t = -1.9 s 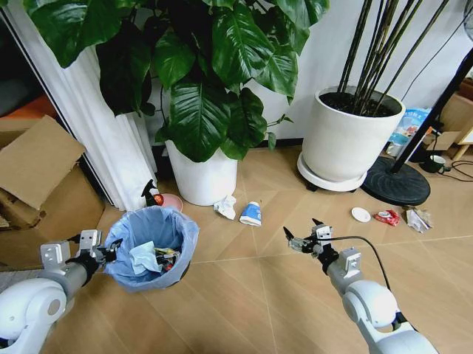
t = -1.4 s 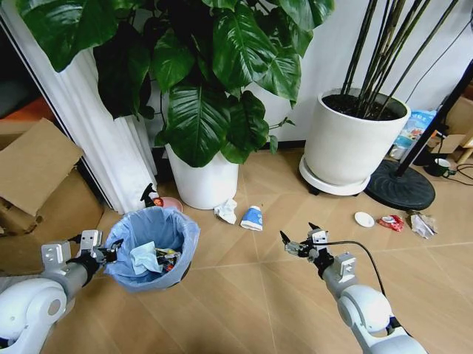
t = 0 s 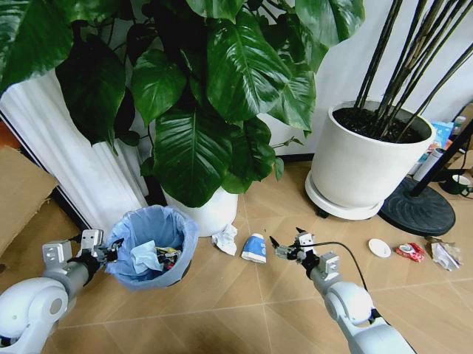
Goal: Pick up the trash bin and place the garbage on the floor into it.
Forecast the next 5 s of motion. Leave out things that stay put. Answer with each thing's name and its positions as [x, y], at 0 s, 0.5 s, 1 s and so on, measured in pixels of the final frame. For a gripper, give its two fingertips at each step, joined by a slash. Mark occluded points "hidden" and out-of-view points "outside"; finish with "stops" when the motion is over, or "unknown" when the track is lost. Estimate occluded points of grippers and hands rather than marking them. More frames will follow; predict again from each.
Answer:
blue paper cup: [254, 249] [254, 249] [254, 248] [254, 248] [253, 246] [256, 246] [246, 231] [232, 220] [209, 219] [178, 216] [151, 214]
robot's right gripper: [293, 229]/[271, 237] [275, 240]/[255, 246] [271, 242]/[252, 246] [266, 242]/[248, 246] [261, 244]/[251, 245] [260, 247]/[257, 248] [261, 237]/[260, 237] [234, 213]/[234, 213] [217, 206]/[217, 206] [182, 199]/[182, 200] [156, 209]/[156, 209]

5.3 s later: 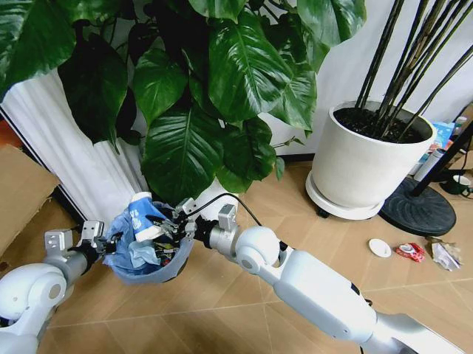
blue paper cup: [145, 217] [151, 249] [146, 251] [146, 251] [148, 251] [149, 251] stops
crumpled white paper: hidden hidden [225, 239] [225, 239] [225, 239] [225, 239] [225, 239] [228, 237] [229, 235] [230, 233] [234, 229]
robot's right gripper: [154, 212]/[149, 217] [167, 203]/[148, 220] [205, 198]/[182, 215] [249, 208]/[227, 220] [253, 227]/[234, 235] [246, 229]/[228, 237] [238, 231]/[221, 239] [237, 234]/[220, 242] [234, 235]/[225, 239] [230, 237]/[230, 237] [239, 234]/[239, 234]

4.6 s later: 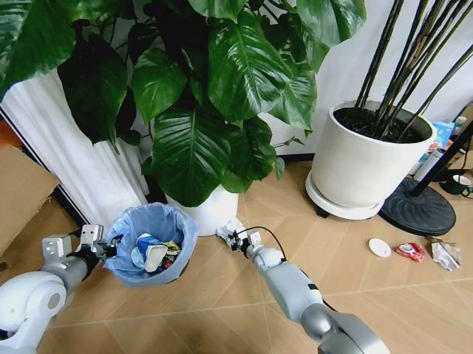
crumpled white paper: [231, 232] [234, 228] [233, 216] [214, 209] [182, 218] [156, 220] [148, 225] [154, 254] [157, 254] stops
robot's right gripper: [230, 236]/[230, 236] [240, 234]/[240, 234] [234, 222]/[234, 222] [223, 210]/[223, 210] [186, 215]/[186, 215] [156, 223]/[156, 223] [153, 231]/[149, 235] [171, 218]/[152, 234] [223, 208]/[199, 224] [275, 220]/[251, 231] [302, 222]/[276, 231]

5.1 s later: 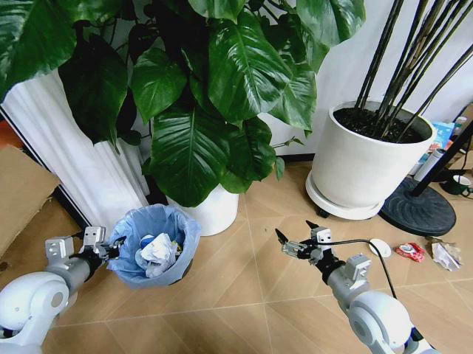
trash bin with blue liner: [154, 246] [155, 246] [156, 246] [157, 247] [157, 248] [158, 249] [160, 249] [162, 249] stops
blue paper cup: [154, 251] [155, 251] [155, 251] [156, 252] [156, 253] [157, 254] [159, 254] [160, 254] stops
crumpled white paper: [159, 254] [159, 254] [160, 254] [160, 255] [160, 257] [161, 258] [162, 259] [163, 259] stops
crumpled brown and white paper: [445, 254] [440, 247] [436, 241] [431, 240] [414, 240] [389, 241] [362, 242] [336, 243] [311, 243] stops
crushed red can: [410, 252] [406, 245] [402, 239] [397, 238] [380, 238] [356, 239] [328, 240] [302, 241] [278, 241] stops
robot's left gripper: [125, 239]/[125, 239] [125, 239]/[125, 239] [126, 239]/[126, 239] [126, 239]/[126, 239] [126, 240]/[126, 240] [128, 241]/[128, 241] [129, 241]/[129, 241] [130, 241]/[130, 241] [132, 242]/[132, 242] stops
robot's right gripper: [304, 222]/[278, 230] [311, 222]/[285, 229] [315, 222]/[288, 228] [320, 225]/[293, 230] [319, 226]/[292, 230] [320, 226]/[293, 230] [324, 226]/[296, 230] [331, 225]/[304, 229] [338, 227]/[312, 229] [338, 232]/[315, 234] [320, 242]/[300, 245]

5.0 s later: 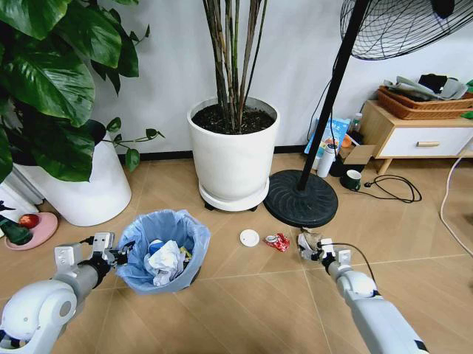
trash bin with blue liner: [164, 251] [164, 251] [163, 251] [163, 251] [167, 251] [176, 248] [187, 239] [192, 234] [189, 232] [192, 232] [187, 234]
blue paper cup: [163, 257] [163, 257] [161, 257] [162, 257] [167, 256] [175, 253] [186, 244] [193, 240] hidden hidden hidden
crumpled white paper: [166, 262] [166, 263] [164, 263] [165, 263] [168, 262] [176, 259] [187, 249] [194, 243] [191, 243] [194, 244] [189, 246]
crumpled brown and white paper: [311, 244] [310, 243] [310, 243] [313, 241] [316, 227] [284, 196] [251, 173] [198, 184] [185, 232] [180, 239] [174, 241]
robot's left gripper: [133, 244]/[134, 244] [133, 244]/[134, 244] [132, 244]/[133, 244] [133, 244]/[133, 244] [138, 241]/[138, 241] [147, 237]/[147, 237] [160, 227]/[160, 227] [168, 222]/[168, 222] [167, 220]/[167, 220] [166, 221]/[166, 221] [159, 222]/[159, 222]
robot's right gripper: [320, 242]/[300, 245] [315, 243]/[295, 246] [314, 245]/[304, 246] [311, 245]/[311, 245] [317, 237]/[317, 237] [283, 203]/[283, 203] [256, 186]/[255, 186] [206, 201]/[206, 201] [198, 217]/[192, 222] [231, 187]/[211, 199] [297, 199]/[275, 203]

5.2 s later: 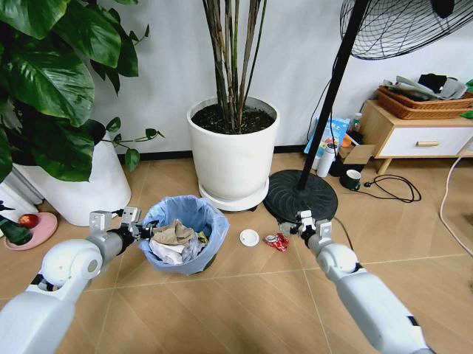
crumpled brown and white paper: [171, 242] [173, 243] [174, 246] [173, 245] [173, 245] [172, 245] [172, 246] [172, 247] [173, 247] [176, 247] [181, 243]
crushed red can: [276, 242] [276, 242] [276, 242] [277, 242] [277, 243] [277, 247] [278, 244] [268, 228] [246, 202] [225, 185] [198, 201]
robot's left gripper: [157, 223]/[157, 223] [158, 224]/[159, 224] [159, 226]/[159, 226] [158, 226]/[158, 226] [158, 225]/[158, 225] [157, 225]/[158, 225] [158, 226]/[158, 226] [155, 229]/[155, 229] [155, 230]/[156, 230] [161, 228]/[162, 228] [170, 223]/[170, 223]
robot's right gripper: [298, 215]/[278, 219] [291, 227]/[273, 230] [286, 231]/[268, 234] [286, 236]/[269, 239] [281, 236]/[273, 237] [277, 240]/[277, 240] [279, 236]/[279, 236] [274, 218]/[274, 218] [250, 192]/[250, 192] [231, 166]/[230, 166] [198, 187]/[198, 187]

